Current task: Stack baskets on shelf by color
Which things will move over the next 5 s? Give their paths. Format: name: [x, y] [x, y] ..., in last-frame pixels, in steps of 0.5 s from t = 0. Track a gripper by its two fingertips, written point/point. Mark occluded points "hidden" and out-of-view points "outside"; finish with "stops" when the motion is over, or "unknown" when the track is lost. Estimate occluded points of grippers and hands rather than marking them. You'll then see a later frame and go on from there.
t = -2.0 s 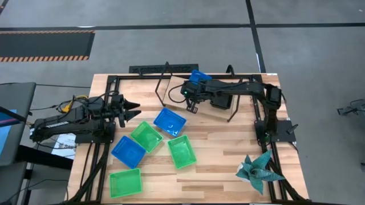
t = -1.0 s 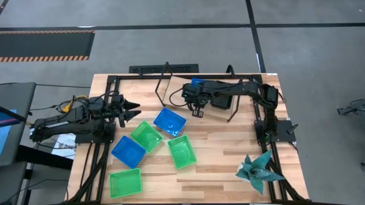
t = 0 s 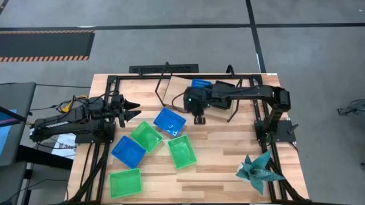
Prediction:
blue plastic basket: [169, 122] [169, 122] [169, 122] [171, 120] [174, 118] [168, 125] [169, 133] [172, 136] [177, 141] [177, 138] [175, 134]
green plastic basket: [182, 151] [182, 151] [182, 151] [182, 151] [182, 151] [182, 151] [182, 151] [182, 151] [185, 159] [188, 163] [188, 164]
robot's right gripper: [191, 113]/[191, 109] [184, 132]/[181, 128] [183, 130]/[179, 125] [183, 130]/[180, 125] [182, 129]/[182, 129] [176, 133]/[176, 133] [174, 133]/[174, 133] [177, 135]/[177, 135] [183, 144]/[183, 144] [182, 142]/[182, 138] [182, 145]/[180, 138]

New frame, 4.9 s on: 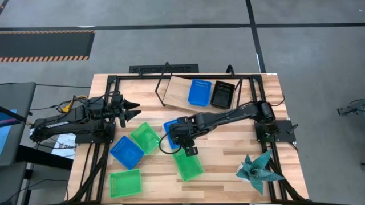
blue plastic basket: [175, 134] [176, 133] [176, 133] [176, 133] [176, 132] [173, 133] [183, 114] [194, 95] [200, 85] [199, 88] [199, 90]
green plastic basket: [188, 164] [188, 164] [188, 164] [200, 175] [206, 192] stops
robot's right gripper: [182, 144]/[181, 138] [180, 148]/[179, 142] [179, 150]/[177, 144] [181, 149]/[179, 144] [181, 147]/[180, 144] [178, 144]/[178, 144] [183, 112]/[183, 111] [196, 93]/[196, 93] [196, 97]/[197, 97] [197, 98]/[197, 98] [197, 102]/[197, 102]

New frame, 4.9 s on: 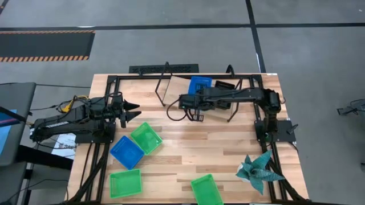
robot's right gripper: [197, 101]/[197, 101] [197, 102]/[197, 101] [196, 102]/[196, 101] [196, 103]/[197, 100] [196, 103]/[198, 97] [190, 108]/[191, 102] [179, 127]/[179, 126] [166, 146]/[165, 142] [200, 168]/[201, 163] outside/[209, 198] outside

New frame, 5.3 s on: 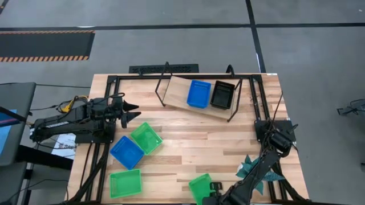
green plastic basket: [205, 191] [201, 187] [193, 175] [186, 156] [175, 118] [177, 101] [178, 85] stops
robot's right gripper: outside/[211, 204] outside/[209, 198] [204, 191]/[203, 186] [192, 171]/[192, 170] [180, 131]/[180, 131] [175, 92]/[175, 92] [176, 95]/[176, 94] [177, 97]/[178, 94] [169, 102]/[170, 96] [157, 148]/[154, 140] [153, 151]/[150, 145]

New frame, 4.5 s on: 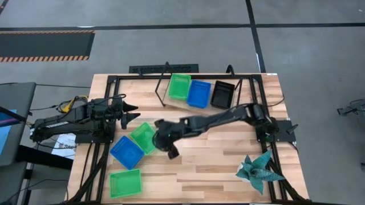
green plastic basket: [146, 138] [145, 138] [146, 135] [154, 121] [164, 96] [177, 83] [180, 83] [179, 84] stops
robot's right gripper: [157, 148]/[154, 140] [153, 151]/[150, 145] [154, 147]/[153, 144] [155, 143]/[155, 143] [163, 108]/[163, 108] [177, 91]/[177, 90] [176, 92]/[176, 91] [175, 93]/[176, 91] [174, 95]/[176, 89] [155, 131]/[154, 124] [140, 154]/[137, 147]

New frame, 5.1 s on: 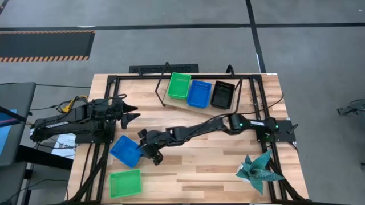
blue plastic basket: [127, 151] [127, 151] [129, 148] [132, 144] [151, 138] [179, 111] [196, 91] [199, 88] [199, 91] stops
robot's right gripper: [139, 156]/[135, 149] [143, 157]/[139, 151] [145, 156]/[142, 151] [144, 149]/[144, 149] [161, 149]/[161, 149] [190, 126]/[190, 126] [205, 97]/[205, 97] [203, 100]/[203, 99] [205, 103]/[205, 102] [202, 103]/[203, 101] [203, 103]/[204, 99]

